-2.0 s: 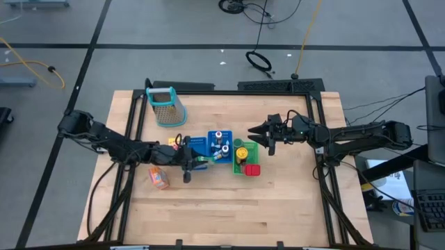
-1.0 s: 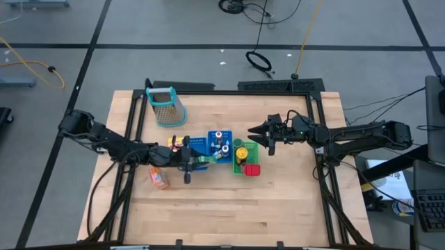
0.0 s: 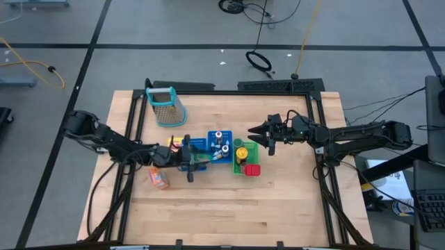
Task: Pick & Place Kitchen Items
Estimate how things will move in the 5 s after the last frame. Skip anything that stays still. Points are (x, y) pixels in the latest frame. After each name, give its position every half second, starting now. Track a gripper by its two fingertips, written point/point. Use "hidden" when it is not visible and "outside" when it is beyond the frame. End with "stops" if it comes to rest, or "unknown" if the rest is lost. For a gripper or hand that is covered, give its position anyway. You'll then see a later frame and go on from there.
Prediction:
robot's left gripper: (211, 153)/(212, 162) (203, 149)/(205, 157) (197, 152)/(198, 160) (187, 150)/(189, 158) (180, 148)/(182, 156) (168, 147)/(172, 153) (162, 148)/(167, 153) (164, 147)/(169, 151) (163, 147)/(170, 150) (168, 149)/(174, 152) (173, 150)/(173, 150)

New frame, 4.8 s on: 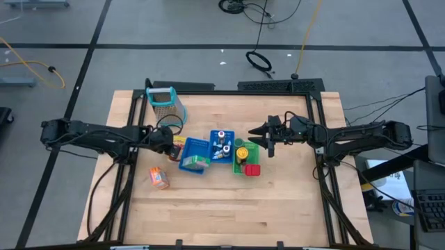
yellow sugar box: (177, 148) (180, 140) (184, 132) (190, 125) (210, 128) (213, 128) (216, 128) stops
robot's left gripper: (172, 150)/(173, 150) (172, 148)/(172, 148) (167, 132)/(167, 132) (186, 121)/(186, 121) (204, 125)/(204, 125) (211, 126)/(211, 126) (210, 126)/(210, 126) (209, 127)/(209, 127) (209, 127)/(209, 127) (210, 128)/(210, 128) (208, 130)/(208, 131)
robot's right gripper: (248, 138)/(248, 132) (248, 138)/(248, 132) (248, 138)/(248, 132) (245, 134)/(245, 129) (234, 139)/(234, 133) (226, 138)/(226, 133) (224, 143)/(224, 135) (224, 142)/(225, 132) (223, 135)/(225, 126) (221, 131)/(223, 123) (221, 130)/(222, 127)

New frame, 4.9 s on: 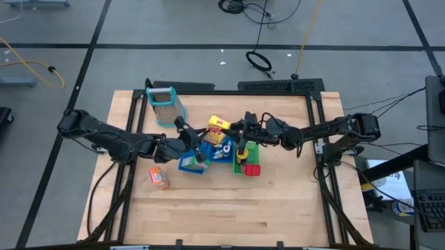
yellow sugar box: (216, 130) (210, 136) (203, 142) (200, 146) (198, 150) (196, 153) (195, 152) stops
robot's left gripper: (209, 130)/(209, 130) (198, 127)/(200, 131) (193, 125)/(195, 130) (193, 126)/(195, 130) (193, 126)/(195, 131) (193, 126)/(195, 131) (193, 126)/(195, 131) (193, 126)/(195, 131) (193, 126)/(195, 131) (180, 144)/(181, 149) (165, 178)/(164, 183)
robot's right gripper: (221, 129)/(222, 127) (221, 131)/(222, 128) (211, 139)/(211, 136) (202, 145)/(202, 142) (200, 149)/(201, 147) (201, 153)/(201, 149) (201, 155)/(201, 148) (200, 157)/(200, 149) (199, 156)/(199, 147) (203, 162)/(202, 151) (204, 162)/(204, 152)

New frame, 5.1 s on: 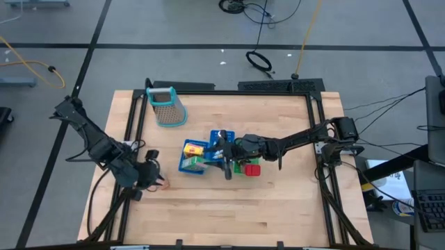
orange packet: (159, 178) (159, 178) (159, 178) (159, 178) (160, 179) (162, 172) (165, 163) (169, 154) (179, 143) (190, 136) (195, 141)
robot's left gripper: (164, 180)/(162, 185) (166, 176)/(164, 185) (163, 173)/(156, 186) (160, 171)/(151, 182) (161, 171)/(152, 182) (160, 173)/(156, 178) (163, 171)/(162, 174) (165, 151)/(164, 153) (174, 133)/(173, 135) (185, 133)/(185, 135) (192, 141)/(192, 143)
robot's right gripper: (204, 162)/(204, 152) (204, 159)/(204, 149) (204, 159)/(204, 149) (204, 157)/(204, 147) (204, 157)/(204, 147) (204, 157)/(204, 147) (204, 157)/(204, 147) (204, 157)/(204, 147) (204, 155)/(205, 145) (210, 153)/(211, 143) (214, 155)/(216, 145)

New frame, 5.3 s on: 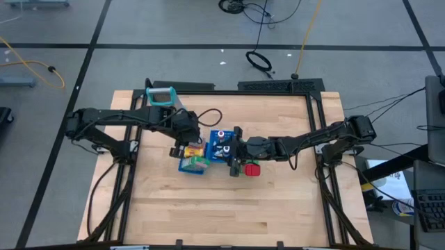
robot's left gripper: (192, 138)/(192, 141) (192, 139)/(192, 140) (194, 140)/(193, 142) (198, 137)/(196, 144) (198, 137)/(195, 148) (193, 139)/(190, 151) (180, 134)/(177, 147) (176, 135)/(176, 148) (178, 143)/(178, 155) (178, 141)/(180, 152) (178, 139)/(180, 150)
robot's right gripper: (215, 156)/(216, 145) (215, 156)/(217, 146) (216, 156)/(217, 146) (217, 157)/(218, 147) (217, 157)/(218, 147) (219, 154)/(221, 144) (244, 148)/(246, 138) (272, 144)/(272, 135) (277, 147)/(278, 138) (275, 152)/(276, 144) (275, 152)/(276, 143)

